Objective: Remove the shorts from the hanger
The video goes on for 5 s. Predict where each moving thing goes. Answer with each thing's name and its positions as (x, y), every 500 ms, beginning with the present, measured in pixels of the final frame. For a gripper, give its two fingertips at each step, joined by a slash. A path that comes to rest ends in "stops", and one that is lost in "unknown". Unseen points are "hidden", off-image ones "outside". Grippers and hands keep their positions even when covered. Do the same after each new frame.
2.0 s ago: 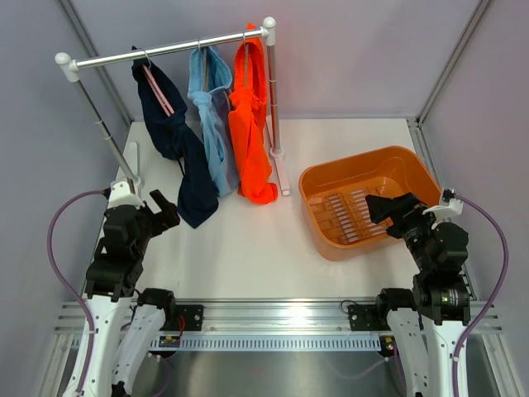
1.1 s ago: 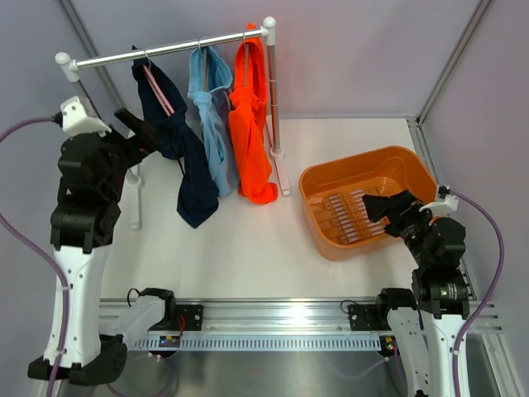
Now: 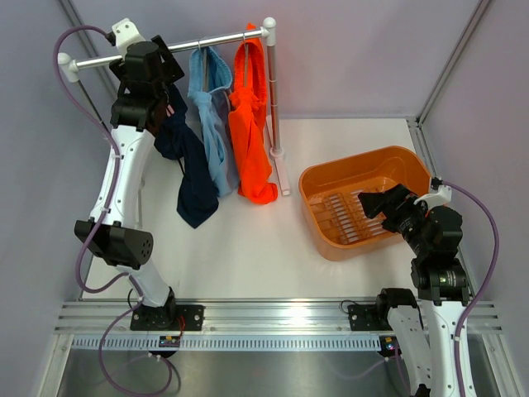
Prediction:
navy shorts: (179, 145) (179, 145) (179, 145) (179, 145) (176, 148) (178, 169) (189, 209) (201, 235) (216, 246) (222, 251) (222, 250)
pink hanger: (157, 89) (157, 89) (157, 89) hidden hidden (159, 129) (181, 189) (198, 225) hidden hidden hidden
robot's left gripper: (141, 78)/(167, 63) (142, 81)/(162, 69) (149, 86)/(162, 79) (154, 83)/(154, 83) (148, 75)/(148, 75) (157, 116)/(157, 115) (164, 180)/(165, 180) (219, 232)/(219, 232) (244, 242)/(244, 242) (242, 236)/(243, 236) (242, 236)/(242, 236)
robot's right gripper: (361, 194)/(381, 204) (361, 194)/(381, 204) (361, 194)/(381, 205) (360, 195)/(381, 205) (360, 195)/(381, 205) (356, 197)/(377, 205) (343, 196)/(362, 200) (303, 204)/(321, 199) (264, 227)/(285, 217) (251, 233)/(272, 223) (256, 227)/(265, 223)

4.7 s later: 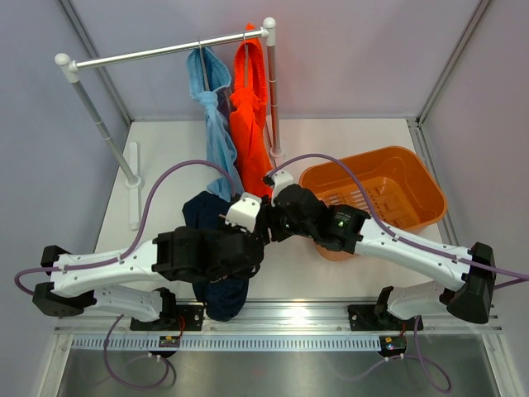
navy shorts: (222, 251) (221, 250) (221, 252) (221, 255) (221, 257) (223, 258) (225, 264) (243, 262) (326, 183) (405, 168) (392, 179)
pink hanger: hidden (228, 245) (228, 241) (228, 234) (234, 224) (240, 197) (226, 161) (200, 147) (192, 161) (197, 167) (194, 170)
robot's left gripper: (243, 236)/(243, 236) (240, 235)/(240, 235) (239, 241)/(239, 241) (230, 238)/(230, 238) (234, 228)/(234, 228) (237, 208)/(237, 208) (221, 167)/(222, 167) (193, 138)/(194, 138) (189, 155)/(189, 155) (201, 159)/(201, 159) (192, 163)/(192, 163)
robot's right gripper: (251, 232)/(269, 224) (259, 221)/(260, 221) (271, 201)/(271, 201) (274, 192)/(274, 192) (276, 194)/(276, 194) (259, 211)/(259, 211) (241, 235)/(241, 235) (255, 227)/(255, 227) (375, 96)/(375, 96) (517, 27)/(517, 27) (379, 79)/(379, 79)

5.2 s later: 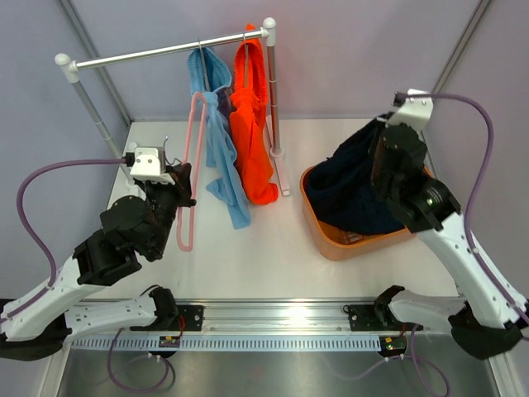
navy shorts: (357, 187) (357, 207) stops
pink hanger: (190, 171) (164, 174) (176, 170) (168, 137) (161, 114) (162, 105) (160, 100) (150, 100) (141, 103) (137, 97) (134, 97)
robot's left gripper: (188, 164)/(188, 164) (163, 165)/(163, 165) (173, 159)/(173, 159) (165, 119)/(166, 119) (160, 99)/(161, 99) (159, 89)/(160, 89) (156, 85)/(157, 85) (146, 87)/(146, 87) (135, 91)/(137, 90) (129, 100)/(140, 95) (122, 91)/(137, 86)
robot's right gripper: (392, 128)/(392, 128) (369, 181)/(399, 191) (355, 183)/(385, 191) (337, 176)/(367, 180) (323, 168)/(353, 168) (311, 164)/(340, 163) (298, 166)/(325, 163) (295, 168)/(321, 165) (293, 169)/(319, 166) stops

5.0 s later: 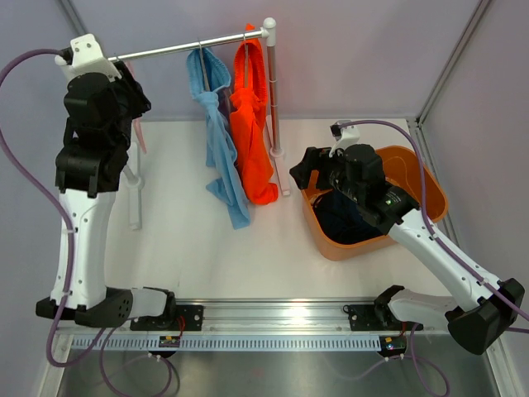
light blue shorts: (220, 136) (220, 136) (220, 136) (220, 136) (220, 136) (217, 136) (210, 150) (206, 181) (205, 242) (204, 247) (206, 249)
grey hanger: (206, 82) (206, 82) (206, 82) hidden hidden hidden hidden hidden (202, 216) (208, 233) (210, 235)
robot's left gripper: (123, 90)/(138, 84) (170, 78)/(185, 75) (193, 68)/(206, 65) (198, 69)/(212, 66) (202, 72)/(205, 71) (198, 73)/(199, 73) (190, 76)/(191, 76) (194, 138)/(194, 138) (210, 207)/(210, 207) (217, 222)/(217, 222) (221, 225)/(222, 225)
robot's right gripper: (292, 170)/(318, 166) (302, 174)/(328, 170) (314, 180)/(342, 177) (318, 183)/(346, 181) (319, 186)/(347, 183) (319, 187)/(347, 184) (318, 186)/(347, 183) (312, 189)/(339, 184) (270, 217)/(293, 205) (245, 223)/(268, 211) (240, 219)/(256, 212)

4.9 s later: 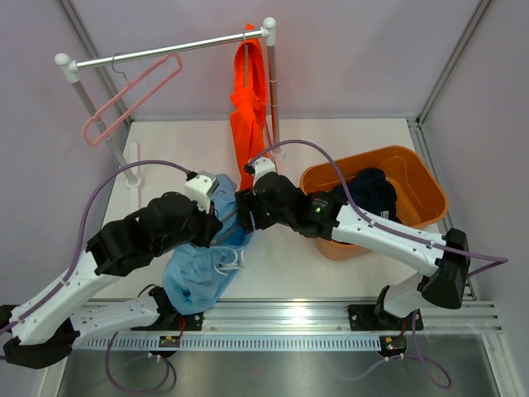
light blue shorts: (206, 249) (207, 249) (209, 249) (214, 247) (215, 252) (220, 263) (263, 226) (351, 183) (373, 180) (354, 196) (350, 202)
grey hanger: (210, 236) (213, 229) (217, 227) (217, 208) (218, 166) (202, 129) (186, 132) (191, 149) (194, 160) (190, 164) (194, 171)
robot's left gripper: (221, 224)/(221, 225) (219, 226)/(220, 226) (215, 229)/(216, 230) (211, 212)/(211, 212) (213, 169)/(213, 169) (200, 127)/(200, 127) (182, 125)/(182, 125) (189, 151)/(189, 151) (190, 158)/(190, 158) (187, 161)/(187, 161) (189, 166)/(190, 166)
robot's right gripper: (238, 220)/(258, 211) (259, 201)/(259, 201) (270, 192)/(270, 192) (258, 212)/(258, 212) (229, 239)/(229, 239) (228, 257)/(228, 257) (264, 180)/(264, 180) (443, 72)/(443, 72) (420, 78)/(420, 78) (394, 132)/(394, 132) (399, 165)/(399, 165)

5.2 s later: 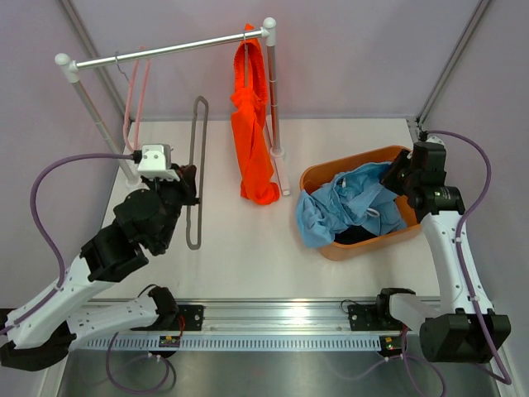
grey hanger: (196, 173) (191, 163) (186, 147) (190, 122) (191, 99) (190, 86) (190, 80) (187, 82) (183, 88) (178, 92) (179, 91)
robot's left gripper: (194, 166)/(194, 166) (181, 150)/(182, 150) (192, 140)/(192, 140) (187, 107)/(187, 107) (190, 82)/(190, 82) (185, 69)/(185, 69) (185, 67)/(185, 67) (183, 70)/(184, 70) (181, 76)/(184, 75) (168, 78)/(176, 76) (166, 71)/(175, 69)
robot's right gripper: (380, 175)/(385, 178) (349, 174)/(372, 181) (343, 171)/(370, 175) (339, 172)/(364, 174) (335, 174)/(359, 174) (333, 174)/(357, 174) stops

